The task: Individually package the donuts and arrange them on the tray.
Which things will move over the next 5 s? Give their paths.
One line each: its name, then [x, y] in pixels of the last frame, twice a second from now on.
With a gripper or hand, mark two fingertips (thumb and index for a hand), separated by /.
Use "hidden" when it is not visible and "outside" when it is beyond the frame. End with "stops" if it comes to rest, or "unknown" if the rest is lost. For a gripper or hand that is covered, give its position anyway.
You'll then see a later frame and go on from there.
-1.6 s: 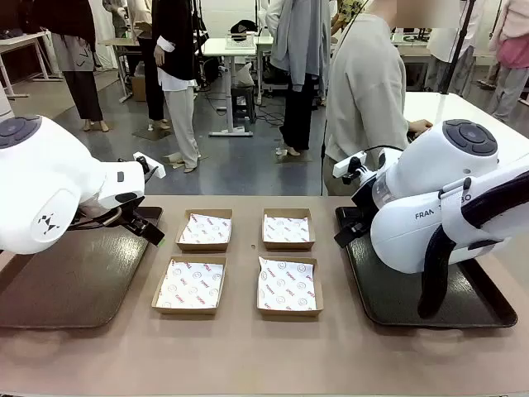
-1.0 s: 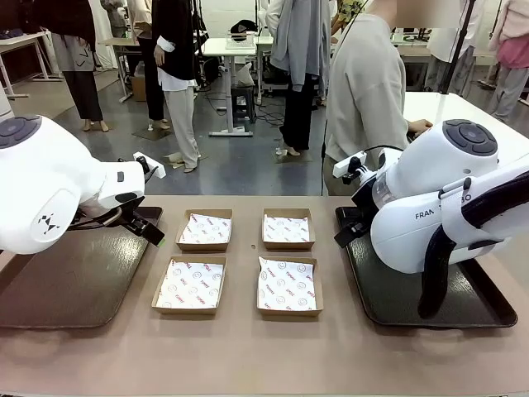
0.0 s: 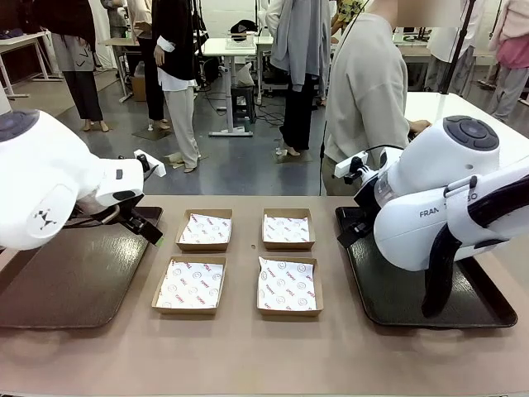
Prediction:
yellow sprinkled donut: hidden hidden [415, 134] [379, 133] [317, 131] [258, 133] [236, 148] [227, 158] [222, 167] stops
red glazed donut: hidden hidden [430, 126] [400, 128] [347, 131] [289, 136] [269, 152] [265, 161] [262, 169] stops
purple sprinkled donut: hidden hidden [384, 128] [359, 125] [313, 121] [261, 123] [244, 135] [234, 142] [226, 149] stops
chocolate sprinkled donut: hidden hidden [400, 120] [380, 121] [342, 123] [293, 127] [279, 139] [274, 147] [267, 153] stops
small black serving tray: hidden hidden [409, 134] [382, 134] [332, 134] [275, 139] [255, 153] [248, 162] [243, 169] stops
hand on the left: [429, 123]/[429, 130] [411, 132]/[407, 139] [392, 140]/[385, 148] [348, 136]/[340, 143] [286, 126]/[280, 132] [229, 127]/[224, 133] [208, 140]/[201, 143] [194, 150]/[187, 153] [184, 158]/[177, 162] [186, 159]/[179, 163] [188, 160]/[181, 165]
hand on the right: outside outside [426, 116]/[435, 116] [409, 122]/[417, 123] [374, 131]/[382, 134] [322, 138]/[329, 142] [309, 153]/[316, 158] [309, 162]/[316, 167] stops
robot's left gripper: [159, 242]/[133, 223] [124, 244]/[99, 223] [102, 261]/[78, 242] [109, 248]/[86, 239] [52, 187]/[52, 214] [4, 199]/[14, 237] outside stops
robot's right gripper: [370, 223]/[343, 242] [398, 238]/[367, 254] [420, 243]/[388, 260] [408, 237]/[382, 234] [460, 214]/[471, 178] [479, 235]/[498, 193] [498, 243]/[511, 202] stops

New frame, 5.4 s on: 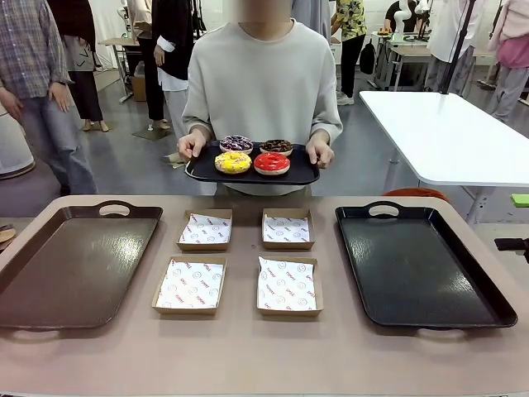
paper-lined cardboard box: [190, 285] [190, 285] [190, 285] [190, 285] [190, 285] [190, 285] [190, 285] [191, 286] [193, 270] [188, 209] [200, 184]
yellow sprinkled donut: [233, 163] [237, 161] [240, 158] stops
red glazed donut: [272, 164] [275, 162] [277, 159] stops
purple sprinkled donut: [236, 145] [239, 143] [241, 141] stops
chocolate sprinkled donut: [276, 148] [279, 146] [280, 144] stops
small black serving tray: [253, 164] [258, 162] [259, 159] stops
hand on the left: [195, 155]/[188, 160] [199, 153]/[192, 158] [202, 150]/[195, 156] [204, 149]/[197, 155] [205, 149]/[198, 154] [205, 147]/[199, 153] [206, 146]/[199, 151] [206, 148]/[199, 152] [203, 146]/[197, 151] [201, 145]/[192, 151] [236, 132]/[231, 141]
hand on the right: [313, 161]/[322, 166] [316, 159]/[324, 165] [317, 157]/[325, 162] [318, 155]/[325, 159] stops
robot's left gripper: outside [22, 181]/[19, 219] [129, 200]/[93, 218] [173, 247]/[134, 252] [181, 270]/[143, 271] [169, 282]/[168, 282] [170, 281]/[165, 280] [168, 281]/[167, 281] [167, 263]/[167, 263] [159, 196]/[158, 196] [173, 176]/[172, 176]

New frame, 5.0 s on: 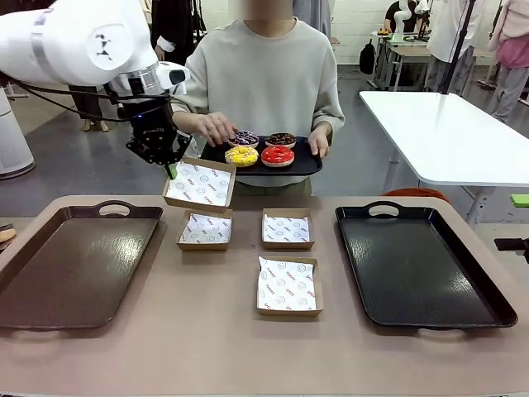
paper-lined cardboard box: [200, 184] [207, 183] [207, 183] [207, 183] [207, 188] [207, 187] [207, 187] [193, 184] [137, 175] [96, 196] [79, 233]
yellow sprinkled donut: [241, 156] [244, 156] [240, 154] [218, 174] [209, 188] [213, 190] [213, 190] [200, 188] [143, 181] [105, 201] [88, 239]
red glazed donut: [278, 156] [278, 158] [279, 159] [282, 158] [284, 158] [282, 160] [273, 163] [269, 164] [270, 163] [271, 161] [276, 159]
purple sprinkled donut: [243, 140] [245, 141] [245, 142] [247, 143] [248, 144] [246, 144] [237, 147] [232, 150] [232, 149] [233, 147] [239, 144]
chocolate sprinkled donut: [280, 141] [281, 142] [282, 143] [284, 143] [286, 143] [284, 145] [275, 147] [270, 151] [270, 149] [272, 147] [277, 145]
small black serving tray: [260, 156] [261, 158] [262, 159] [265, 159] [267, 159] [264, 160] [256, 163] [252, 166] [251, 164] [253, 162] [258, 160]
hand on the left: [236, 132]/[231, 141] [249, 146]/[255, 154] [238, 152]/[256, 155] [222, 165]/[239, 174] [212, 169]/[226, 180] [201, 149]/[193, 154] [197, 155]/[191, 158] [195, 157]/[188, 160] [194, 156]/[188, 160] [196, 153]/[190, 157] [202, 151]/[195, 156]
hand on the right: [315, 153]/[322, 157] [316, 154]/[323, 159] [316, 155]/[324, 159] [319, 154]/[327, 158] [322, 154]/[329, 159] [320, 157]/[327, 161] [310, 159]/[318, 163] [306, 162]/[313, 166] [305, 160]/[313, 163] [308, 158]/[315, 162] [313, 156]/[320, 160]
robot's left gripper: [173, 176]/[172, 176] [182, 174]/[181, 174] [182, 174]/[181, 174] [182, 174]/[181, 174] [181, 174]/[181, 174] [182, 174]/[181, 174] [181, 174]/[181, 174] [170, 174]/[169, 174] [107, 159]/[107, 159] [67, 187]/[66, 188] [48, 230]/[47, 230]
robot's right gripper: [498, 243]/[512, 202] [498, 243]/[512, 202] [498, 243]/[512, 202] [498, 243]/[512, 202] [498, 243]/[512, 202] [498, 243]/[512, 202] [498, 243]/[512, 202] [484, 237]/[492, 197] [413, 211]/[390, 175] [370, 235]/[332, 214] [356, 262]/[316, 248]

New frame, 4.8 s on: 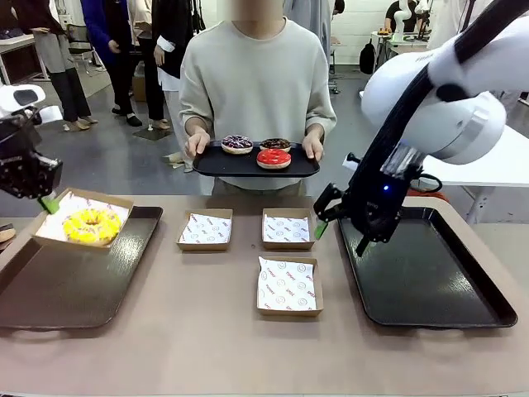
paper-lined cardboard box: [83, 220] [73, 251] [69, 264] [69, 265] [64, 270] [64, 277] [72, 279] [79, 280] [85, 282] [87, 284] [86, 287]
yellow sprinkled donut: [92, 227] [82, 258] [79, 270] [79, 271] [73, 277] [74, 284] [81, 285] [88, 287] [94, 288] [96, 290] [93, 293]
purple sprinkled donut: [236, 145] [243, 143] stops
hand on the left: [199, 151]/[193, 156] [206, 151]/[199, 156] [210, 150]/[203, 155] [211, 149]/[204, 154] [211, 150]/[204, 154] stops
hand on the right: [311, 156]/[318, 160] [316, 155]/[323, 159] [320, 153]/[326, 158] [322, 153]/[327, 158] [321, 153]/[327, 158] [319, 153]/[326, 158] stops
robot's left gripper: [54, 212]/[53, 212] [42, 251]/[41, 251] [40, 253]/[40, 253] [40, 253]/[40, 253] [34, 259]/[33, 259] [33, 266]/[33, 266] [43, 268]/[42, 268] [53, 271]/[53, 271] [60, 271]/[59, 271] [67, 275]/[55, 275] [73, 274]/[50, 275]
robot's right gripper: [358, 254]/[319, 238] [356, 269]/[315, 256] [355, 268]/[315, 255] [356, 268]/[316, 255] [353, 269]/[311, 267] [339, 280]/[298, 279] [339, 285]/[298, 283] [339, 286]/[298, 285] [341, 287]/[300, 286] [337, 289]/[306, 287] [325, 291]/[315, 290]

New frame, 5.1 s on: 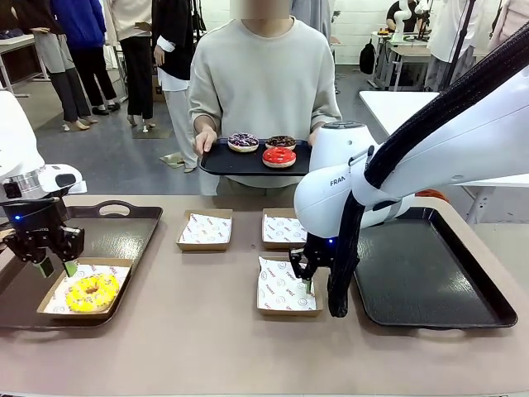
paper-lined cardboard box: [289, 286] [292, 267] [295, 248] [298, 228] [302, 184] [287, 181] stops
red glazed donut: [279, 157] [279, 157] [279, 157] [279, 157] [280, 156] [279, 156] [278, 156] [278, 161] [279, 167] [287, 178] [283, 179]
hand on the left: [207, 151]/[201, 155] [207, 151]/[201, 155] [208, 151]/[201, 155] [208, 151]/[202, 155] [211, 149]/[203, 154] [231, 134]/[217, 145] [274, 152]/[291, 149] [276, 156]/[291, 156] [279, 160]/[292, 164] [282, 159]/[286, 174] [219, 145]/[212, 155]
robot's left gripper: [78, 272]/[43, 273] [79, 270]/[40, 272] [82, 265]/[43, 272] [9, 201]/[1, 234] outside outside stops
robot's right gripper: [330, 291]/[309, 290] [319, 291]/[319, 291] [318, 285]/[317, 285] [332, 227]/[332, 227] [333, 183]/[332, 183] [316, 176]/[316, 176] stops

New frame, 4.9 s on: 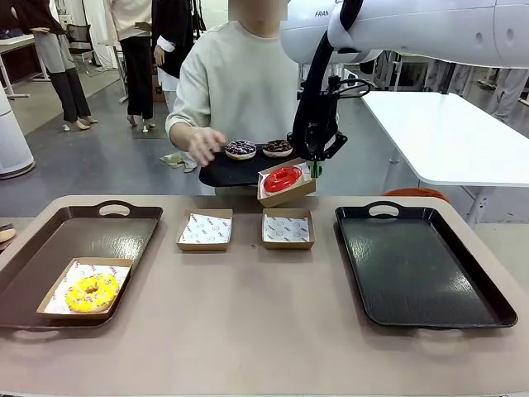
paper-lined cardboard box: [286, 183] [286, 183] [324, 190] [362, 197] [399, 224] [405, 252] [404, 261] [403, 265] stops
red glazed donut: [283, 179] [283, 179] [319, 188] [356, 197] [391, 226] [396, 253] [395, 263] [393, 267] stops
purple sprinkled donut: [241, 150] [231, 155] [233, 153] [235, 151] [241, 147] [249, 144] [251, 141] [249, 139] stops
chocolate sprinkled donut: [278, 148] [269, 152] [271, 151] [273, 150] [279, 147] [286, 145] [288, 143] [286, 140] [279, 139] [279, 140] [283, 141]
small black serving tray: [260, 166] [252, 170] [253, 168] [254, 166] [260, 162] [267, 159] [269, 155] [268, 153] [260, 152] stops
hand on the left: [225, 140]/[217, 151] [197, 164]/[189, 170] [198, 162]/[191, 167] [199, 159]/[192, 164] [205, 156]/[198, 159] [215, 151]/[208, 155] [217, 148]/[210, 152] [215, 145]/[208, 149] [207, 143]/[201, 148] [208, 144]/[203, 149] [212, 146]/[206, 150]
robot's left gripper: outside outside outside outside [30, 153]/outside [100, 166]/[65, 179] [137, 187]/[102, 194] [170, 206]/[135, 207] [198, 214]/[164, 215] [207, 217]/[174, 218] [206, 216]/[173, 217]
robot's right gripper: [315, 175]/[315, 175] [315, 175]/[315, 175] [317, 175]/[316, 175] [376, 165]/[375, 165] [432, 223]/[432, 223] [439, 254]/[438, 254] [434, 268]/[433, 268] stops

